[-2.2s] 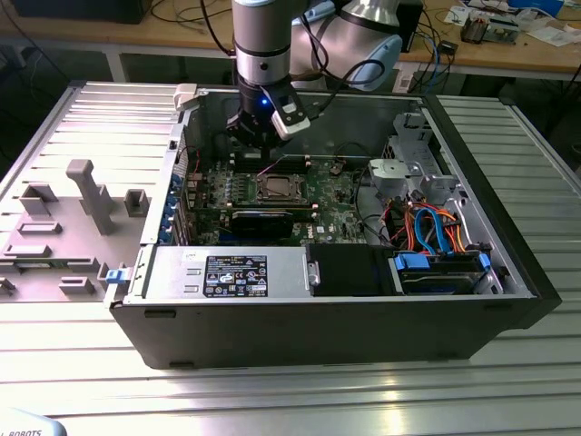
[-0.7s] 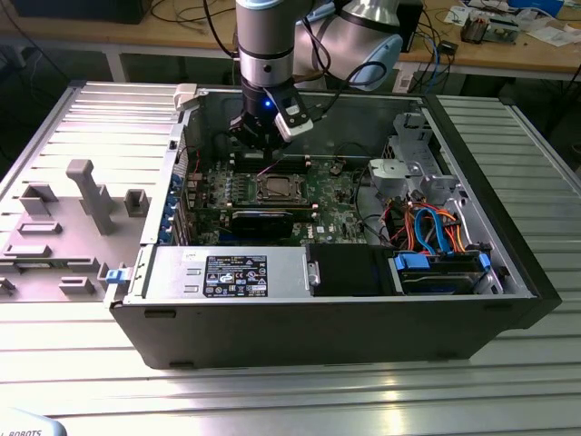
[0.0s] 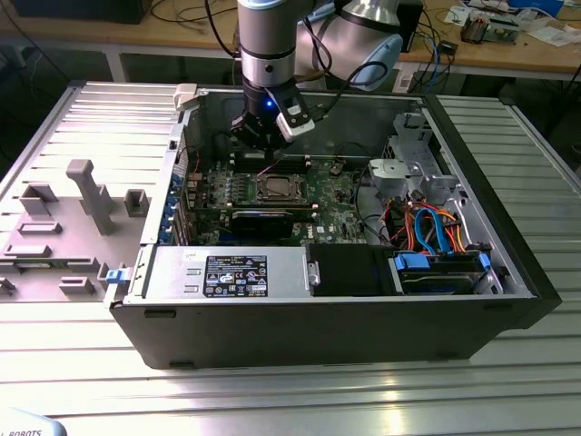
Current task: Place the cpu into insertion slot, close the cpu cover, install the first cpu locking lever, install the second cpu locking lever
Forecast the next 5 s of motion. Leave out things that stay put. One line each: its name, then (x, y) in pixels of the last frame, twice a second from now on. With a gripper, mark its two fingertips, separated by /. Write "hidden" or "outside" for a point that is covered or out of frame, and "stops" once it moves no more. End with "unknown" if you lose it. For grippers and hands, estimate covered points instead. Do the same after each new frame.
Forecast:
gripper: (269, 163)/(269, 163) (271, 163)/(271, 163) (276, 163)/(275, 163) (278, 164)/(278, 164) (282, 165)/(282, 165) (285, 167)/(285, 167) (287, 170)/(287, 170) stops

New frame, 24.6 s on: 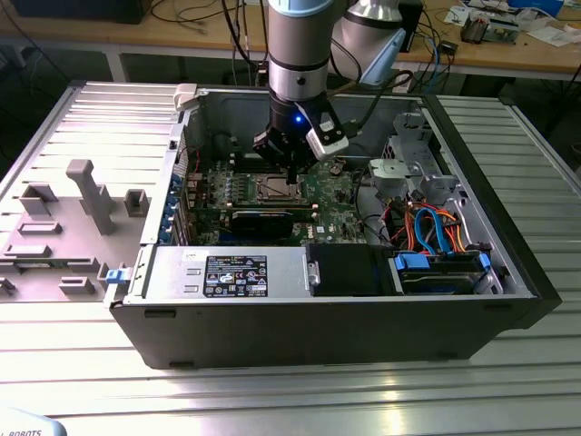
gripper: (292, 181)/(292, 181) (292, 182)/(292, 182) (290, 182)/(290, 182) (289, 183)/(289, 183) (289, 184)/(288, 184) (289, 190)/(289, 190) stops

